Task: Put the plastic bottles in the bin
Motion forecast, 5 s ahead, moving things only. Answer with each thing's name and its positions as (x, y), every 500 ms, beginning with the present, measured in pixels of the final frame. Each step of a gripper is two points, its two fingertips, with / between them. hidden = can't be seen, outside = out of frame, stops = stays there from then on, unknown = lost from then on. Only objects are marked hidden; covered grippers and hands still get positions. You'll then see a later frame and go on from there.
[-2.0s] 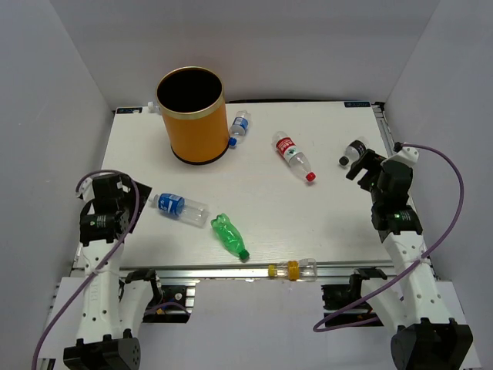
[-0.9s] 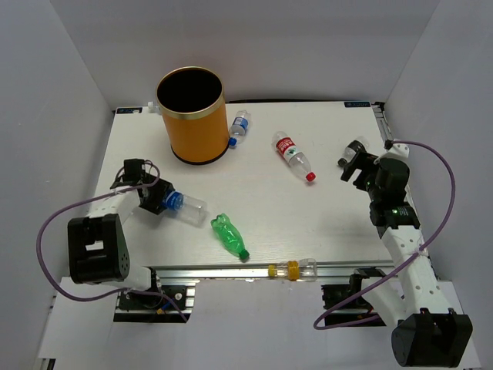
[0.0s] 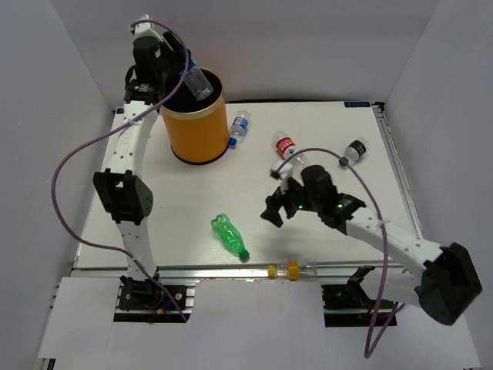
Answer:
large clear bottle with blue label: (193, 76) (194, 106) (197, 119) (197, 122) hidden (196, 123) stops
green plastic bottle: (230, 236) (230, 236) (216, 206) (208, 80) (197, 83) hidden hidden hidden hidden hidden hidden
clear bottle with red label: (293, 156) (293, 156) (293, 156) (293, 156) (293, 156) (293, 156) (293, 156) (293, 156) (269, 108) (237, 84) (218, 93)
robot's left gripper: (170, 59)/(186, 50) (150, 63)/(174, 51) (134, 159)/(152, 140) (157, 203)/(171, 184) (165, 210)/(179, 192) (166, 208)/(181, 191) (168, 212)/(185, 194) (170, 211)/(186, 193) (170, 207)/(186, 189) (171, 202)/(187, 185) (173, 201)/(189, 185)
robot's right gripper: (260, 215)/(273, 197) (224, 245)/(231, 223) (212, 227)/(220, 214) (196, 67)/(211, 56) (187, 81)/(203, 73) (213, 111)/(233, 97) (291, 149)/(311, 142) (284, 157)/(301, 150) (271, 133)/(281, 128) (210, 52)/(221, 43) (196, 64)/(209, 59)

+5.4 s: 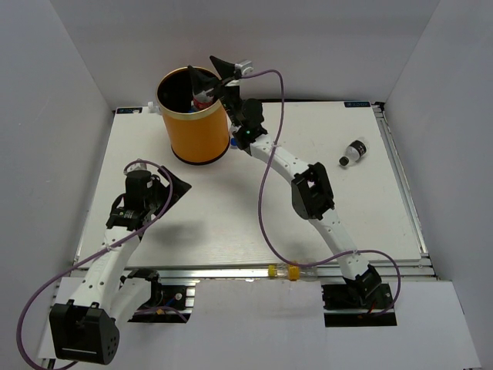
small bottle with black label: (354, 152) (354, 152) (354, 152) (354, 152) (308, 123) (244, 84) (205, 74) (197, 103) hidden hidden hidden
robot's right gripper: (189, 66)/(210, 57) (255, 57)/(279, 51) (356, 132)/(377, 141) (350, 142)/(369, 151) (333, 140)/(348, 144) (226, 67)/(242, 59) (188, 83)/(202, 73) (187, 81)/(208, 68) (230, 94)/(251, 73) (281, 237)/(294, 217) (280, 270)/(293, 249)

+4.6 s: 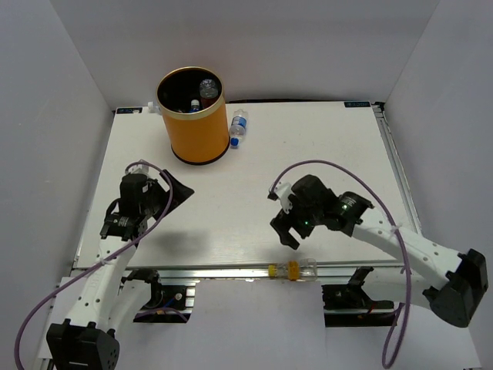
clear bottle with yellow cap: (293, 270) (293, 270) (295, 271) (286, 256) (277, 241) (236, 141) (200, 88) (181, 111) (184, 117) stops
robot's right gripper: (281, 242)/(294, 222) (281, 270)/(295, 249) (280, 285)/(290, 263) (286, 273)/(291, 260) (265, 250)/(272, 237) (233, 123)/(247, 114) (182, 68)/(195, 59) (176, 78)/(197, 63) (258, 40)/(282, 40) (247, 98)/(265, 104) (236, 119)/(251, 126)

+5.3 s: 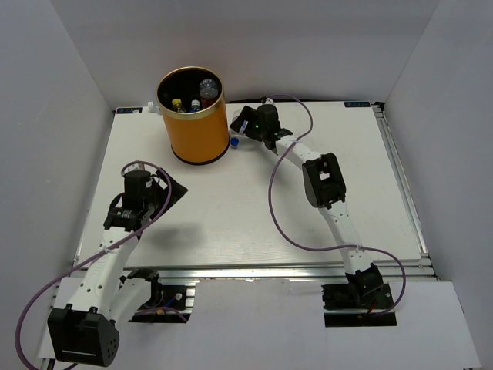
small bottle with blue cap: (239, 129) (229, 95) (217, 55) (185, 104) (193, 106) stops
large clear bottle with blue label: (176, 109) (176, 109) (176, 109) (176, 109) (176, 109) (176, 109) (176, 109) hidden hidden hidden (149, 95)
robot's left gripper: (167, 205)/(185, 189) (165, 207)/(183, 190) (168, 210)/(186, 193) (168, 204)/(185, 187) (141, 189)/(151, 165) (146, 138)/(153, 117) (156, 121)/(159, 102) (165, 111)/(166, 94) (169, 108)/(169, 102) (152, 96)/(152, 89) (141, 119)/(141, 111)
robot's right gripper: (232, 126)/(247, 132) (236, 125)/(246, 129) (223, 51)/(236, 50) (185, 83)/(205, 78) (224, 49)/(249, 37) (300, 97)/(327, 91) (314, 113)/(339, 110) (329, 113)/(356, 112) (335, 119)/(362, 118) stops

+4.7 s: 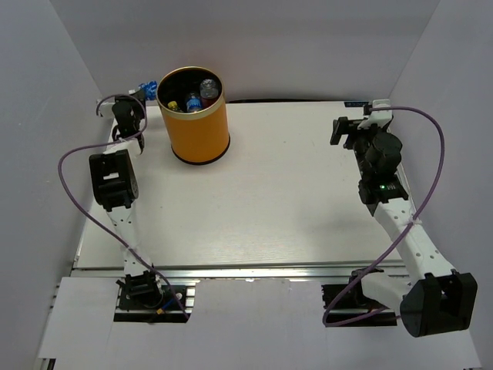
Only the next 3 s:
large clear bottle with blue label: (158, 89) (142, 99) (133, 80) (166, 82) (187, 84) (188, 86) (186, 89)
robot's left gripper: (143, 98)/(143, 90) (127, 112)/(127, 104) (116, 93)/(119, 85) (144, 88)/(148, 81) (160, 91)/(174, 76) (145, 94)/(163, 79) (107, 122)/(129, 102)
robot's right gripper: (335, 120)/(363, 118) (332, 123)/(360, 120) (330, 124)/(357, 120) (328, 127)/(355, 122) (329, 127)/(357, 122) (331, 127)/(359, 123) (335, 129)/(363, 129)

